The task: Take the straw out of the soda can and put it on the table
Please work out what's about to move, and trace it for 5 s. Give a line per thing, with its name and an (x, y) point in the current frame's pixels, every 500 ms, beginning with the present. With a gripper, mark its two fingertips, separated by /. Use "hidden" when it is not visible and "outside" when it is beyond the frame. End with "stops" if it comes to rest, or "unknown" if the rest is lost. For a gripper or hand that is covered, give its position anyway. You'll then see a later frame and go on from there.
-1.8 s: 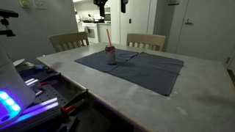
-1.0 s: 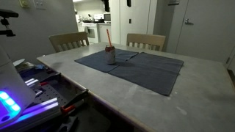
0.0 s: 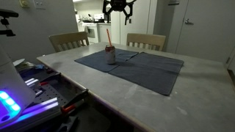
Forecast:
gripper: (125, 25)/(109, 24) (118, 35)/(103, 34) (118, 34)/(103, 33) (119, 28)/(104, 27) (115, 34)/(101, 30) (114, 37)/(101, 33) (113, 36)/(102, 33) (109, 37)/(105, 36) (109, 37)/(105, 36) (112, 36)/(101, 32) (110, 37)/(96, 31)

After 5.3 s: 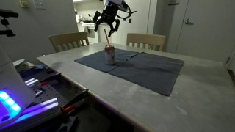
gripper: (109, 37)/(96, 32) (106, 37)/(98, 34) (107, 37)/(98, 34) (104, 36)/(93, 33) (103, 33)/(94, 33) (111, 31)/(101, 32) (112, 33)/(104, 33) (109, 36)/(102, 34) (106, 37)/(103, 37) stops

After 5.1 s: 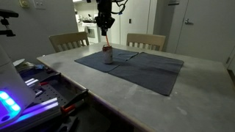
orange straw: (108, 45) (109, 40) (109, 35) (108, 33) (106, 31) (104, 28) (104, 27) (105, 26) (107, 25) (108, 19) (109, 14)
gripper: (105, 36)/(104, 35) (106, 31)/(105, 31) (106, 25)/(105, 25) (105, 23)/(104, 23) (102, 20)/(101, 20) (99, 17)/(98, 17) (100, 16)/(99, 16) (101, 15)/(100, 15) (102, 12)/(101, 12) (103, 6)/(102, 7) outside/(101, 1)

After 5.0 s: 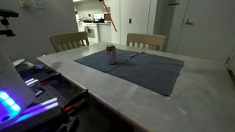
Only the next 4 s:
orange straw: (109, 14) (110, 18) (114, 25) (118, 31) (118, 38) (117, 39) (115, 39) (111, 54) (110, 58)
gripper: outside/(101, 1) (106, 6)/(105, 7) (112, 15)/(111, 15) (118, 23)/(117, 23) (119, 32)/(118, 32) (118, 32)/(117, 32) (116, 33)/(110, 33) (119, 27)/(108, 26) (123, 16)/(111, 16)

